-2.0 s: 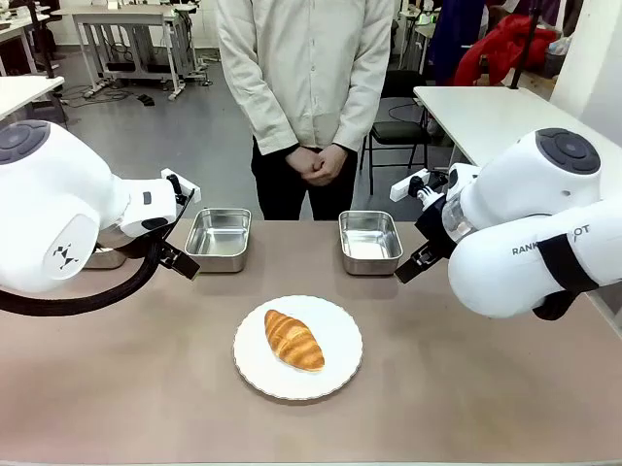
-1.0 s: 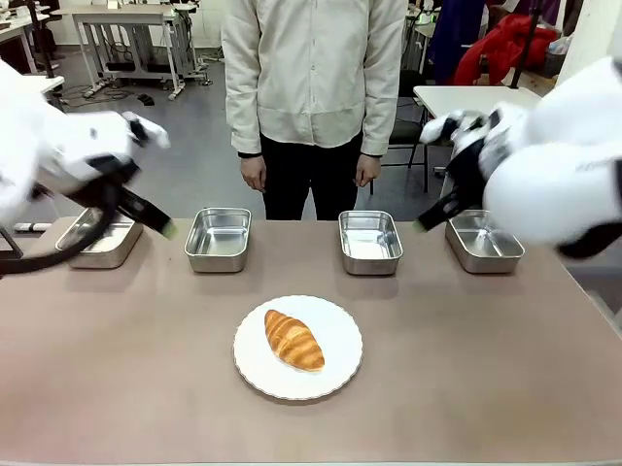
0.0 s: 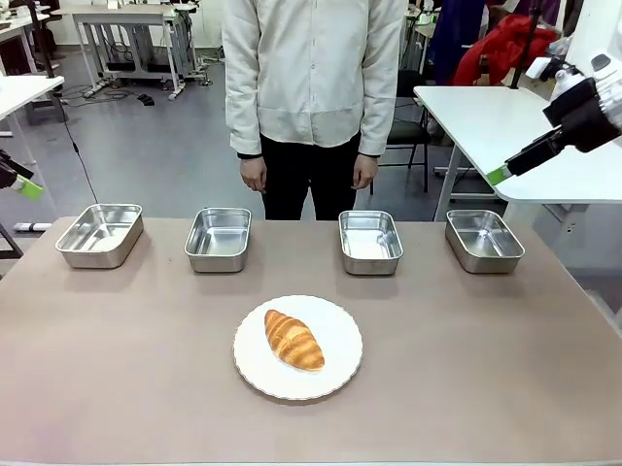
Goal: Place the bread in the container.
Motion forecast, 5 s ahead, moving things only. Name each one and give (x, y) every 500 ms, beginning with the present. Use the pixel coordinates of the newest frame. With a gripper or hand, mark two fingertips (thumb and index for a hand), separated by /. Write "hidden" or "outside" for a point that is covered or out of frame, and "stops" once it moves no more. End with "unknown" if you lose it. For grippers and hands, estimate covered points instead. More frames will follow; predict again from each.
robot's left gripper: (47, 202)/(40, 183) (29, 191)/(21, 173) outside outside outside stops
robot's right gripper: (508, 169)/(490, 180) (530, 155)/(511, 166) (594, 130)/(583, 138) (618, 131)/(608, 136) stops

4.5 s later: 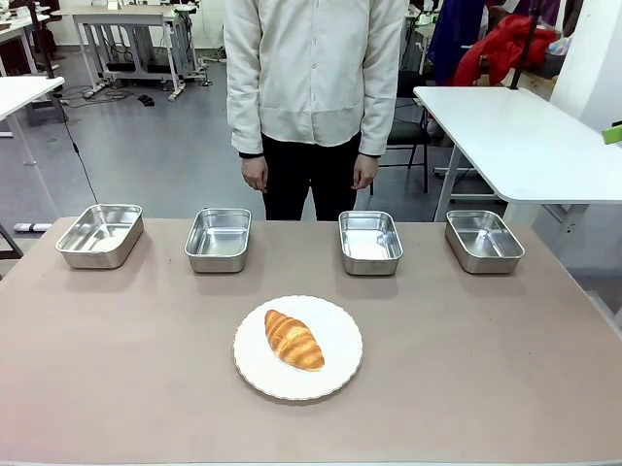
hand on the right: (355, 181)/(354, 188) (356, 181)/(355, 188) (356, 181)/(355, 188) (356, 181)/(355, 188) (356, 180)/(355, 188) (357, 180)/(355, 187) (357, 180)/(355, 187) (357, 180)/(355, 188) (357, 180)/(355, 188) (357, 181)/(355, 188) (366, 192)/(374, 204)

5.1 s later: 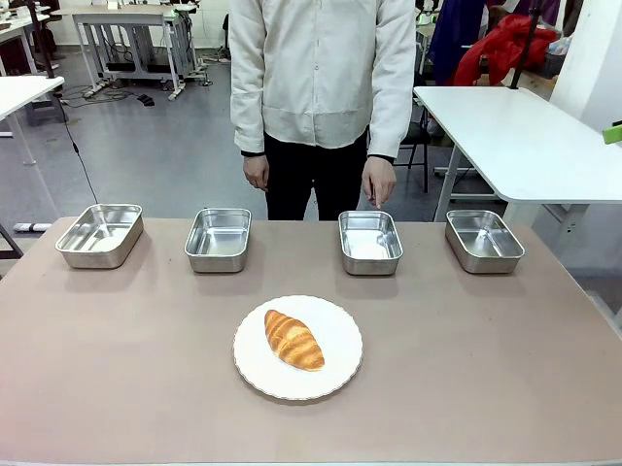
hand on the left: (266, 182)/(266, 191) (281, 180)/(280, 189) (279, 180)/(278, 190) (276, 181)/(275, 191) (271, 181)/(271, 191) (262, 179)/(262, 189) stops
hand on the right: (368, 195)/(378, 208) (359, 198)/(364, 213) (358, 197)/(364, 212) (357, 197)/(364, 211) stops
robot's right gripper: (617, 129)/(607, 135) (617, 129)/(607, 135) (617, 129)/(607, 135) (617, 129)/(607, 135) (561, 103)/(548, 106) (419, 140)/(388, 147) (344, 261)/(304, 278) (344, 261)/(305, 278) (323, 286)/(283, 305) (293, 319)/(252, 342) (303, 320)/(261, 343)

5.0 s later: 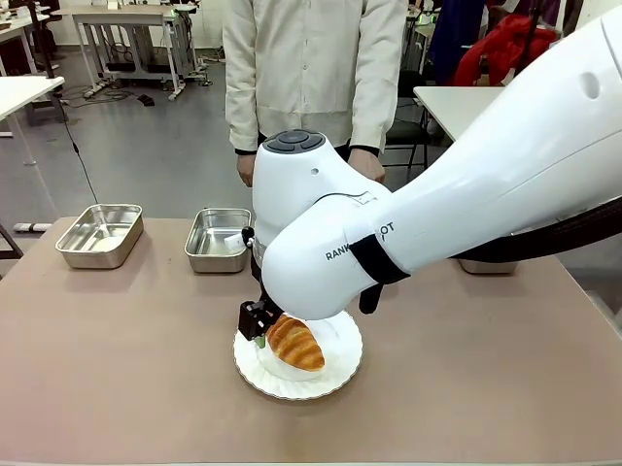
croissant: (294, 341) (294, 341) (294, 341) (295, 341) (295, 341) (301, 321) (346, 253) (373, 222) (372, 225) (368, 237) (365, 245)
robot's right gripper: (303, 320)/(261, 343) (312, 330)/(271, 353) (311, 336)/(274, 357) (307, 340)/(279, 356) (305, 342)/(281, 355) (310, 326)/(286, 338) (356, 245)/(331, 251) (381, 227)/(357, 230) (381, 232)/(355, 233) (391, 221)/(352, 223) (392, 221)/(352, 222)

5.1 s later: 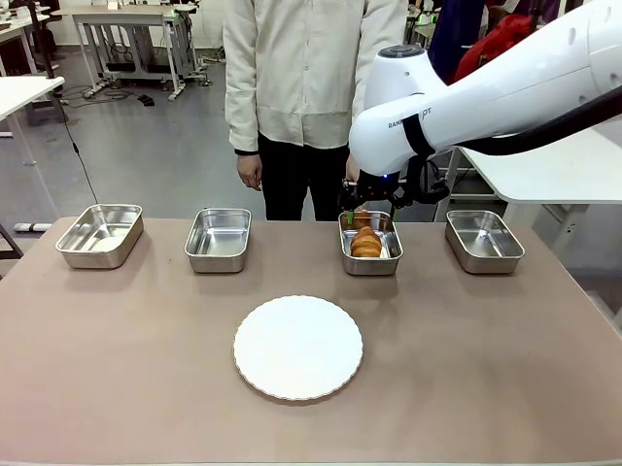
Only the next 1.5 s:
robot's right gripper: (391, 221)/(352, 222) (391, 221)/(352, 222) (415, 207)/(370, 205) (443, 252)/(393, 251)

